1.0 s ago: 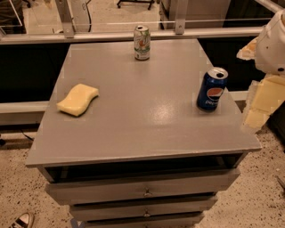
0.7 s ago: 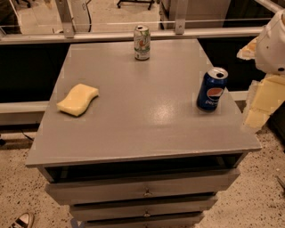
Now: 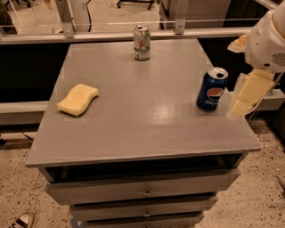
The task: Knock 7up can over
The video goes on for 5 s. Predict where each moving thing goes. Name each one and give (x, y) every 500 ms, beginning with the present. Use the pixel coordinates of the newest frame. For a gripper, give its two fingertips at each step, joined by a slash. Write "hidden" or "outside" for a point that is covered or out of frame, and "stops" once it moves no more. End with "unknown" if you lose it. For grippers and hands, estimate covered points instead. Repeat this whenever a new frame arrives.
robot gripper with yellow fingers: (232, 117)/(229, 48) (211, 100)/(214, 39) (190, 83)/(199, 29) (171, 71)/(185, 24) (157, 69)/(174, 26) (144, 64)/(163, 27) (138, 60)/(156, 28) (134, 56)/(150, 29) (130, 52)/(145, 30) (133, 46)/(141, 35) (136, 44)/(142, 35)

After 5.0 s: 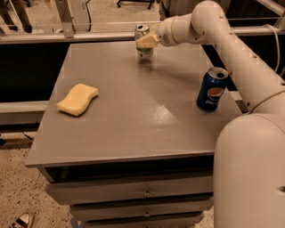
white and green 7up can: (144, 42) (151, 41) (157, 45) (161, 53) (160, 63) (157, 73) (151, 81) (148, 83) stops
robot gripper with yellow fingers: (136, 44)/(142, 35) (144, 44)/(149, 34) (152, 50)/(155, 37) (158, 60)/(157, 44) (159, 71)/(154, 54) (158, 82)/(149, 64) (151, 90)/(141, 73) (149, 96)/(135, 74) (159, 102)/(128, 64) (159, 101)/(133, 61) (165, 91)/(151, 47)

